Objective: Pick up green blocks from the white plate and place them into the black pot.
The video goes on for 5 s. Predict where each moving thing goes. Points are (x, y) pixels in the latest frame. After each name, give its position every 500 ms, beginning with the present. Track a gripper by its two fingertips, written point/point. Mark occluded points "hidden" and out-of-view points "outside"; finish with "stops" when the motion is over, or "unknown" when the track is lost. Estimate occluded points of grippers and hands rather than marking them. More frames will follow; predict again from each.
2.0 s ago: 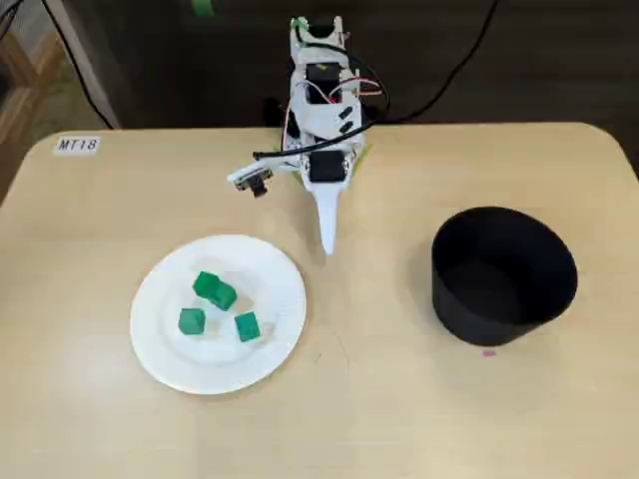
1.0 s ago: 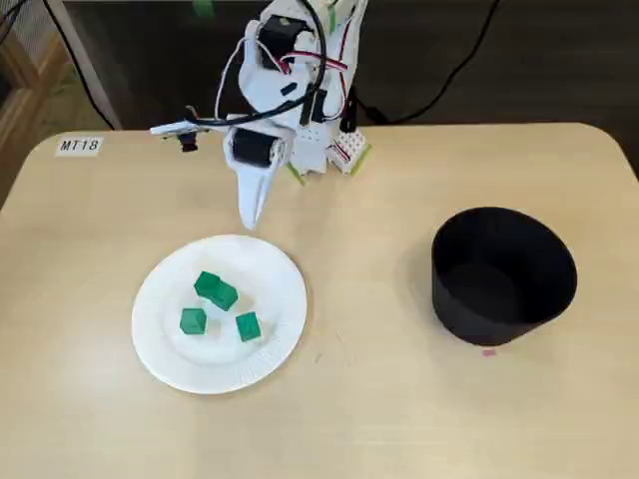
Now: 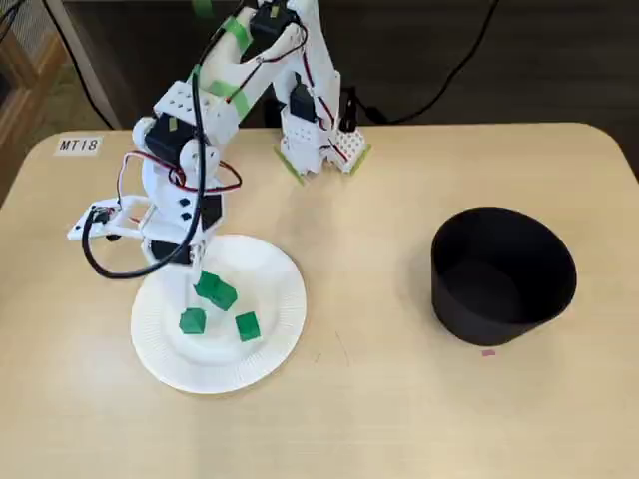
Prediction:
green block: (192, 321) (192, 321) (192, 321) (189, 318) (230, 313) (347, 313) (465, 312) (489, 309) (485, 307) stops
gripper: (192, 285)/(182, 308) (190, 298)/(178, 330) (200, 308)/(190, 340) (192, 322)/(187, 336) (250, 296)/(247, 307) (529, 246)/(545, 246) (519, 253)/(550, 254) (449, 251)/(450, 251) (228, 255)/(228, 255) (199, 255)/(199, 256) (219, 262)/(201, 294)

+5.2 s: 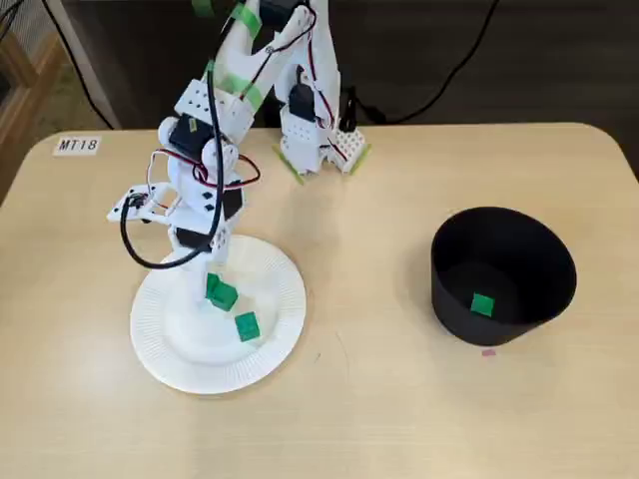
green block: (207, 285) (207, 285) (206, 288) (283, 257) (451, 239) (486, 242) (512, 295) (511, 308) stops
gripper: (218, 266)/(200, 299) (217, 277)/(201, 308) (209, 289)/(203, 301) (284, 267)/(281, 268) (482, 232)/(494, 228) (492, 248)/(507, 248) (490, 246)/(533, 244) (281, 270)/(281, 270) (231, 265)/(230, 266) (231, 273)/(213, 296) (230, 280)/(210, 310)

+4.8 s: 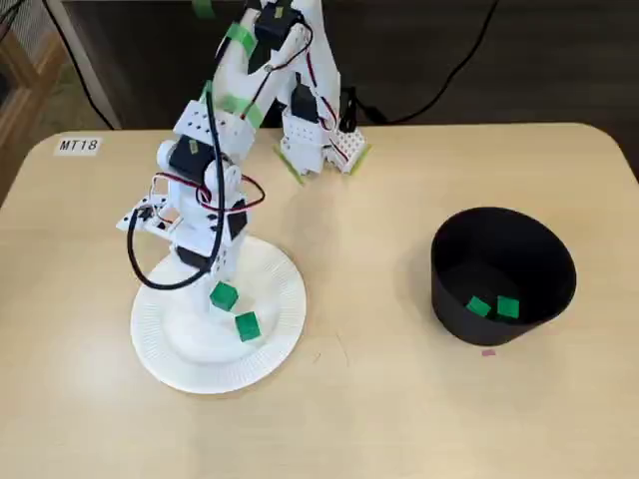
green block: (224, 296) (226, 295) (321, 274) (492, 206) (495, 235) (487, 284) (471, 268) stops
gripper: (225, 280)/(204, 310) (229, 296)/(221, 307) (229, 304)/(220, 308) (495, 214)/(504, 205) (502, 239)/(514, 236) (473, 246)/(523, 244) (336, 218)/(336, 218) (291, 256)/(291, 256) (258, 297)/(258, 298) (245, 314)/(258, 345) (241, 312)/(254, 343)

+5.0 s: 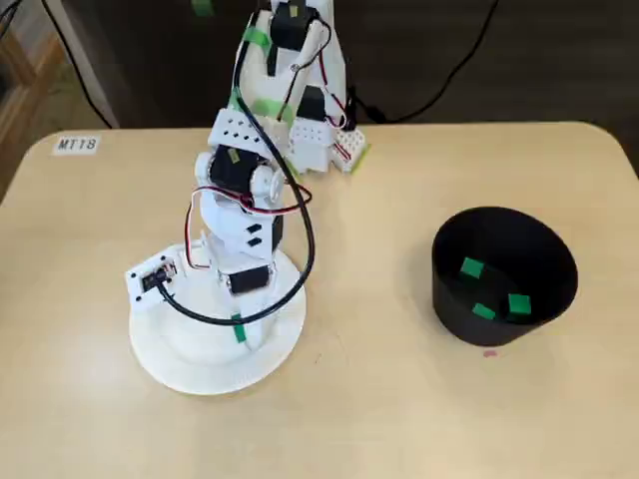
green block: (245, 326) (245, 317) (244, 317) (243, 316) (236, 309) (252, 288) (414, 239) (504, 242) (496, 286) (478, 295) (478, 295)
gripper: (241, 312)/(254, 343) (234, 285)/(250, 322) (246, 280)/(260, 317) (244, 298)/(257, 335) (243, 303)/(247, 315) (229, 287)/(230, 297) (424, 222)/(433, 218) (513, 221)/(529, 219) (498, 228)/(550, 217) (357, 177)/(357, 177) (337, 235)/(337, 235)

